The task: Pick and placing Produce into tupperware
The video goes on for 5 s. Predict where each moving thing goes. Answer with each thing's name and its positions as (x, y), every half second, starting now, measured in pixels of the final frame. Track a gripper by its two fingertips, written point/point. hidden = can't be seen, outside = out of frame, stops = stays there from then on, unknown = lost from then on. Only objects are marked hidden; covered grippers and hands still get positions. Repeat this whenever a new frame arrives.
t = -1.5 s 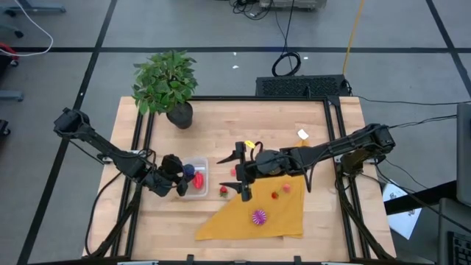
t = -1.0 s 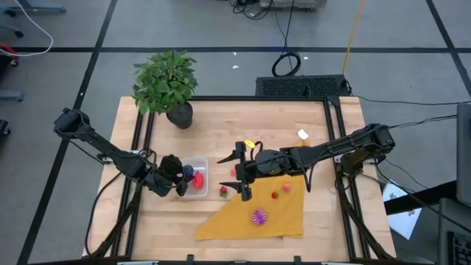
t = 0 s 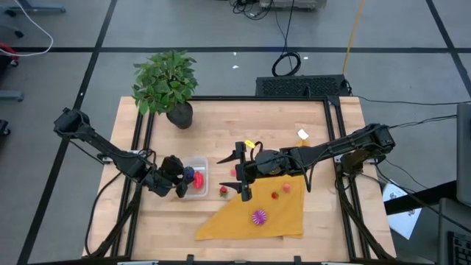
robot's left gripper: (190, 171)/(195, 179) (190, 172)/(195, 179) (190, 171)/(194, 179) (189, 169)/(196, 180) (198, 176)/(199, 193) (192, 179)/(193, 198) (193, 181)/(193, 201) (193, 181)/(193, 201) (194, 179)/(195, 199) (195, 176)/(197, 195) (195, 176)/(197, 195)
robot's right gripper: (219, 182)/(217, 163) (219, 182)/(217, 163) (219, 182)/(217, 163) (219, 182)/(217, 163) (222, 183)/(219, 164) (233, 185)/(232, 168) (233, 184)/(232, 169) (235, 181)/(234, 167) (233, 181)/(233, 168) stops

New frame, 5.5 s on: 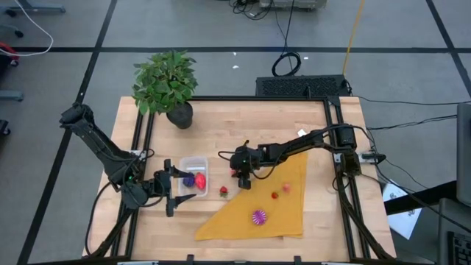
small pink toy fruit: (234, 172) (230, 177) (223, 180) (219, 181) stops
robot's left gripper: (195, 176)/(197, 195) (194, 174)/(197, 193) (200, 170)/(206, 187) (207, 167)/(213, 183) (207, 168)/(214, 184) (209, 174)/(214, 190) (214, 177)/(217, 194) (209, 171)/(214, 183) (206, 175)/(209, 189) (204, 167)/(210, 183) (211, 173)/(215, 190)
robot's right gripper: (232, 176)/(232, 172) (228, 180)/(227, 176) (221, 184)/(220, 179) stops

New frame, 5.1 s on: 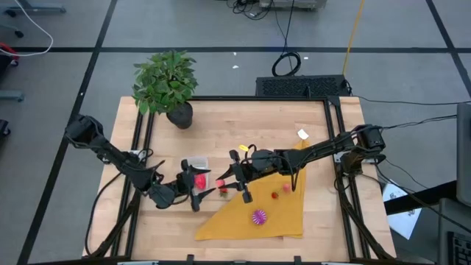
robot's left gripper: (211, 172)/(216, 189) (215, 172)/(218, 190) (219, 175)/(223, 193) (220, 174)/(224, 193) (219, 174)/(223, 192) (217, 172)/(221, 190) (218, 172)/(221, 190) (216, 172)/(221, 190) (217, 172)/(221, 190) (220, 176)/(222, 187) (220, 177)/(222, 187)

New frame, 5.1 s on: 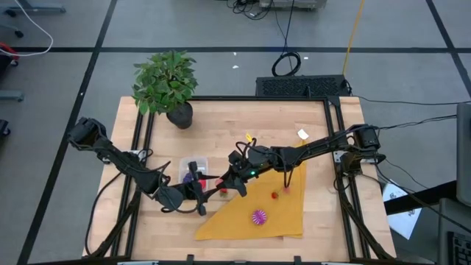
small pink toy fruit: (219, 183) (219, 183) (219, 183) (219, 184) (219, 184) (212, 182) (202, 181) (194, 179) (191, 175) (190, 175) hidden
robot's left gripper: (220, 177)/(222, 187) (221, 177)/(222, 187) (221, 181)/(222, 185) (221, 181)/(221, 185) (221, 181)/(222, 185) (214, 179)/(215, 183) (206, 181)/(207, 185) (191, 177)/(193, 180) (190, 175)/(192, 177) (186, 181)/(190, 182) (185, 187)/(188, 188)
robot's right gripper: (217, 187)/(217, 184) (217, 187)/(217, 184) (217, 187)/(217, 184) (217, 188)/(217, 184) (218, 189)/(218, 184) (219, 189)/(220, 183) (221, 183)/(221, 178) (221, 176)/(221, 170) stops

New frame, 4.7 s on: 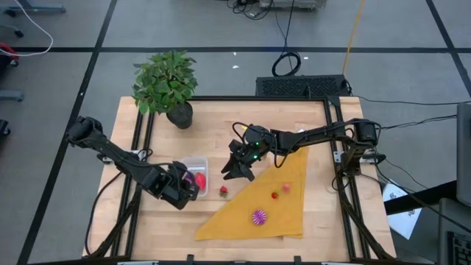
robot's left gripper: (185, 184)/(189, 185) (184, 188)/(187, 189) (187, 186)/(190, 187) (189, 187)/(192, 188) (188, 187)/(191, 188) (188, 186)/(192, 187) (186, 184)/(195, 188) (195, 176)/(202, 184) (198, 194)/(202, 207) (201, 193)/(204, 206) (199, 196)/(202, 209)
robot's right gripper: (223, 178)/(221, 172) (223, 178)/(222, 172) (223, 178)/(222, 172) (224, 178)/(222, 173) (224, 178)/(222, 173) (224, 178)/(222, 173) (224, 178)/(222, 173) (227, 181)/(225, 174) (242, 203)/(238, 196) (240, 199)/(236, 191) (233, 200)/(230, 192)

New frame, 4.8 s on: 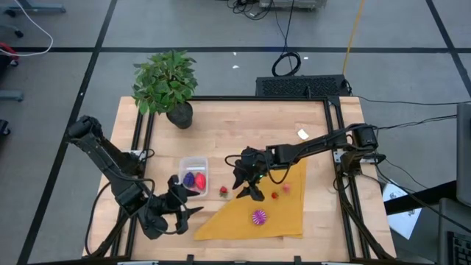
robot's left gripper: (200, 194)/(203, 207) (193, 201)/(196, 214) stops
robot's right gripper: (236, 198)/(233, 190) (230, 199)/(227, 191) (239, 193)/(235, 185) (242, 173)/(240, 164) (258, 157)/(261, 149) (261, 153)/(265, 146) (257, 157)/(261, 151) stops

